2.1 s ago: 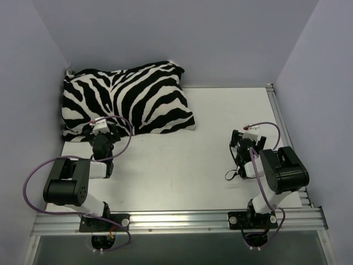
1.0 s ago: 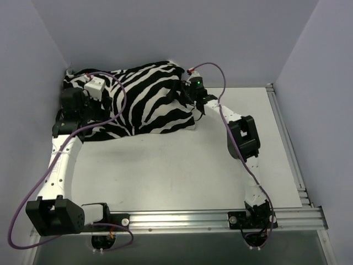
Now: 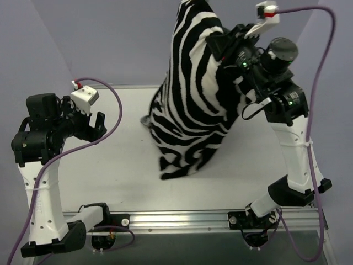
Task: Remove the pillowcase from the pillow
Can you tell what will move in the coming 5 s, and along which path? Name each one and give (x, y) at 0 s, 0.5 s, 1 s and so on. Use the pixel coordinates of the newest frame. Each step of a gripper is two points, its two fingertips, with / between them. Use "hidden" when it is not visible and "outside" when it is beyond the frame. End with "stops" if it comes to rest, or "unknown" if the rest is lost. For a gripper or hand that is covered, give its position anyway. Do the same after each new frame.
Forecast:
zebra and grey pillowcase: (196, 99) (207, 116) (202, 131) (196, 136) (191, 134) (160, 129) (136, 135) (136, 135) (136, 135) (134, 133) (127, 129)
robot's left gripper: (86, 120)/(107, 130) (92, 120)/(111, 128) (67, 116)/(90, 118) (104, 122)/(122, 129) (101, 126)/(119, 132) (108, 122)/(124, 130) (123, 129)/(133, 145) (110, 144)/(118, 163) (117, 143)/(117, 143) (117, 120)/(117, 120) (97, 121)/(97, 121)
robot's right gripper: (206, 37)/(207, 36) (132, 74)/(133, 74) (134, 171)/(145, 160) (207, 119)/(227, 123) (221, 122)/(231, 125) (184, 96)/(185, 96) (158, 99)/(160, 98) (160, 101)/(162, 101) (158, 103)/(167, 101) (158, 136)/(174, 128) (130, 150)/(140, 146)

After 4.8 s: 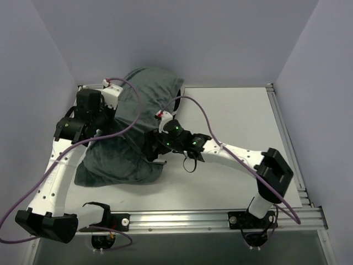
zebra and grey pillowcase: (131, 129) (118, 130) (135, 127) (137, 127) (137, 128) (142, 130) (147, 133) (149, 136) stops
white pillow: hidden hidden (136, 125) (136, 125) (137, 125) (141, 128) (147, 131) (149, 133) hidden hidden hidden
robot's left gripper: (110, 121)/(110, 121) (87, 128)/(87, 128) (120, 113)/(120, 113) (131, 106)/(131, 106) (132, 105)/(132, 105) (133, 103)/(133, 103) (131, 114)/(131, 114) (144, 101)/(151, 110) (171, 144)/(172, 148) (176, 153)/(176, 159) (181, 151)/(182, 157)
robot's right gripper: (141, 152)/(157, 146) (133, 118)/(133, 118) (173, 87)/(184, 88) (140, 120)/(141, 119) (136, 126)/(149, 122) (165, 140)/(165, 140) (177, 148)/(177, 148) (176, 143)/(176, 143) (177, 144)/(177, 144) (182, 142)/(182, 142) (182, 143)/(182, 143)

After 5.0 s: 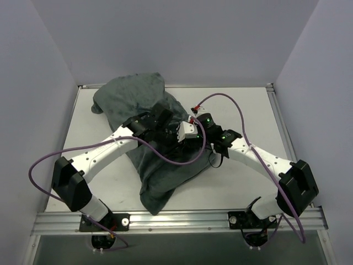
zebra and grey pillowcase: (151, 136) (151, 136) (151, 136) (151, 136) (151, 136) (151, 136) (150, 136) (146, 130) (143, 129) stops
white pillow: hidden hidden hidden hidden hidden (151, 133) (150, 133) (147, 128) (144, 126) stops
robot's left gripper: (180, 150)/(181, 156) (178, 140)/(179, 147) (174, 147)/(175, 156) (166, 161)/(165, 171) (165, 139)/(171, 158) (163, 133)/(163, 133) (162, 131)/(162, 131) (129, 114)/(129, 114) (135, 111)/(148, 123) (158, 113)/(167, 130) (160, 125)/(170, 140)
robot's right gripper: (182, 143)/(182, 143) (181, 143)/(182, 143) (180, 144)/(180, 144) (183, 143)/(183, 143) (183, 143)/(183, 143) (185, 145)/(196, 145) (184, 150)/(184, 150) (196, 150)/(196, 150) (188, 149)/(188, 149) (187, 147)/(187, 147) (186, 145)/(186, 145)

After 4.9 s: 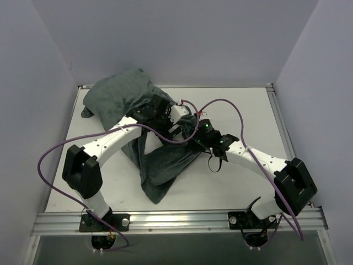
zebra and grey pillowcase: (143, 129) (143, 129) (143, 129) (143, 128) (142, 127) (143, 124) (132, 147) (119, 163) (117, 165) (116, 166) (114, 170)
white pillow: (144, 126) (144, 126) (144, 126) (144, 125) (143, 125) (144, 122) (134, 142) (123, 160) (121, 162) (120, 163) (118, 168)
robot's left gripper: (160, 125)/(170, 140) (166, 121)/(174, 136) (166, 133)/(171, 143) (161, 127)/(170, 140) (161, 125)/(170, 136) (161, 121)/(161, 121) (142, 120)/(143, 120) (142, 140)/(142, 140) (144, 141)/(144, 141) (144, 141)/(144, 141) (159, 141)/(163, 152)
robot's right gripper: (186, 146)/(186, 146) (188, 144)/(188, 144) (189, 143)/(189, 143) (189, 144)/(189, 144) (190, 147)/(191, 147) (198, 142)/(198, 142) (199, 122)/(199, 122) (190, 135)/(195, 135) (174, 108)/(190, 107) (170, 129)/(171, 129) (176, 138)/(176, 139)

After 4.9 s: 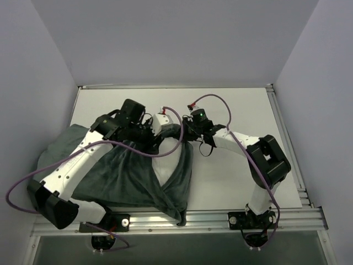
zebra and grey pillowcase: (114, 170) (115, 171) (115, 170) (123, 162) (118, 151) (113, 147) (112, 146) (110, 147) (113, 139) (113, 145) (107, 148)
white pillow: (118, 168) (118, 169) (118, 169) (125, 159) (123, 145) (120, 140) (118, 139) (115, 138) (114, 128) (119, 136) (116, 141)
robot's left gripper: (153, 143)/(158, 153) (175, 141)/(178, 159) (171, 150)/(172, 157) (167, 143)/(167, 143) (149, 107)/(149, 108) (144, 103)/(144, 103) (146, 106)/(146, 106) (143, 104)/(143, 104) (118, 82)/(119, 82) (138, 97)/(138, 97) (144, 102)/(144, 102)
robot's right gripper: (176, 136)/(176, 136) (179, 134)/(179, 134) (179, 133)/(179, 134) (190, 123)/(191, 123) (177, 125)/(177, 125) (181, 125)/(194, 125) (168, 122)/(184, 119) (168, 131)/(168, 131) (189, 149)/(189, 149) (185, 128)/(202, 127) (152, 118)/(169, 115)

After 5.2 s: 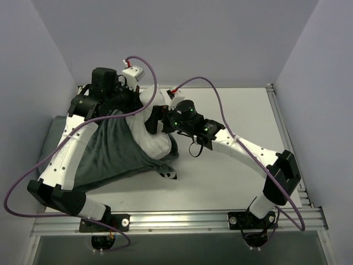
zebra and grey pillowcase: (105, 149) (100, 149) (110, 145) (148, 141) (148, 142) (149, 139) (148, 140) (117, 157) (115, 157) (122, 160) (122, 157)
white pillow: (114, 142) (108, 142) (123, 140) (160, 135) (159, 136) (165, 126) (183, 116) (153, 165) (152, 168) (151, 169) (157, 165)
robot's left gripper: (143, 107)/(143, 107) (142, 109)/(142, 109) (94, 104)/(114, 111) (88, 146)/(105, 152) (109, 148)/(115, 150) (96, 143)/(96, 143) (89, 152)/(89, 152) (71, 148)/(71, 148) (67, 140)/(77, 142) (107, 138)/(122, 148) (102, 141)/(102, 141)
robot's right gripper: (142, 127)/(158, 124) (137, 125)/(139, 125) (168, 124)/(169, 124) (202, 114)/(203, 114) (202, 114)/(203, 115) (221, 96)/(222, 96) (250, 61)/(251, 61) (235, 63)/(247, 66) (162, 159)/(178, 150) (162, 165)/(177, 155) (176, 144)/(177, 144)

